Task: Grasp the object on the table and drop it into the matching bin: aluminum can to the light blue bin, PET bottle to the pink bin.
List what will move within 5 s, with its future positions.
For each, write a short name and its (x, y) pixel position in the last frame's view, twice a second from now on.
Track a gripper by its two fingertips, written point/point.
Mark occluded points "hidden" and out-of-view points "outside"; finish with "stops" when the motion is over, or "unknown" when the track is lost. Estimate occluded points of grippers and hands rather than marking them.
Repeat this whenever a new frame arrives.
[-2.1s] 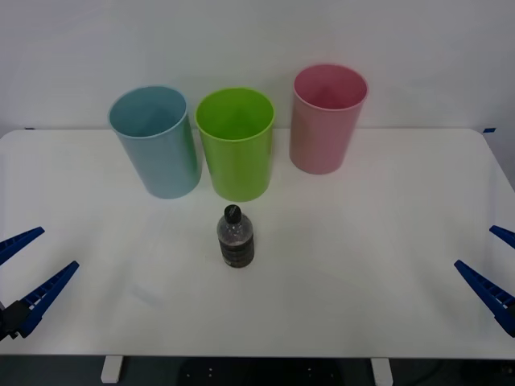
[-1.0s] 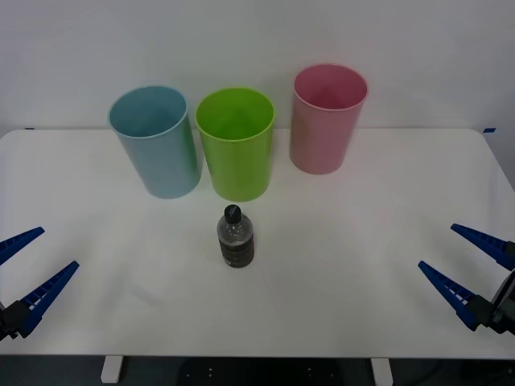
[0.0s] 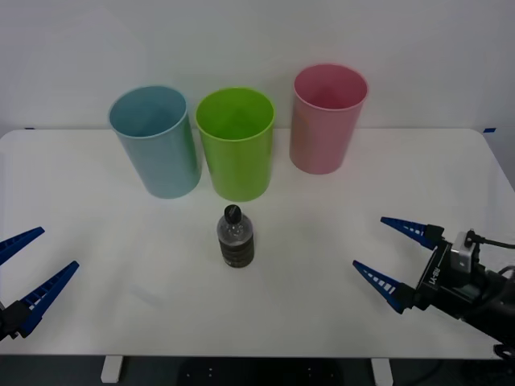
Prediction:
PET bottle with black cap and label: (236, 238) (236, 238) (236, 238) (236, 238) (236, 238) (236, 238) (236, 238) (236, 238) (237, 235) (239, 229) (265, 216)
robot's right gripper: (358, 261)/(383, 221) (320, 260)/(344, 221) (290, 265)/(314, 225) (266, 262)/(292, 223) (245, 264)/(270, 222) (229, 258)/(254, 219) (217, 254)/(242, 215) (215, 251)/(239, 215) (224, 238)/(229, 229) (223, 233)/(229, 224) (245, 223)/(251, 215)

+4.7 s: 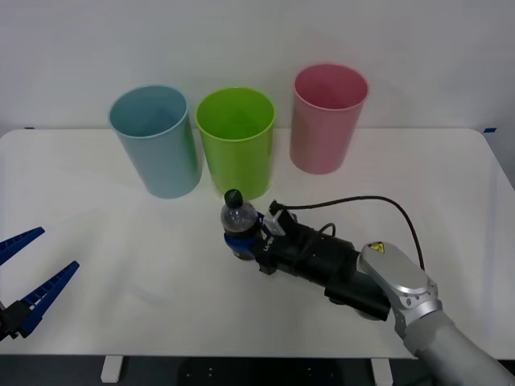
PET bottle with black cap and label: (241, 227) (277, 211) (312, 190) (340, 139) (368, 87) (372, 51) (361, 35) (349, 32) (342, 46) (333, 94) (328, 124)
robot's right gripper: (227, 228)/(233, 220) (257, 219)/(263, 211) (295, 191)/(302, 185) (324, 143)/(331, 139) (344, 86)/(353, 82) (352, 47)/(361, 43) (342, 33)/(351, 29) (330, 33)/(339, 30) (328, 35)/(338, 31) (313, 42)/(352, 25) (322, 51)/(362, 31)

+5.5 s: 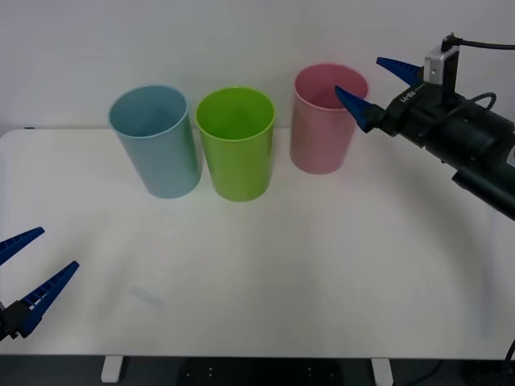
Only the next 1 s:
robot's right gripper: (338, 87)/(377, 62) (353, 142)/(388, 110) (368, 195)/(399, 156)

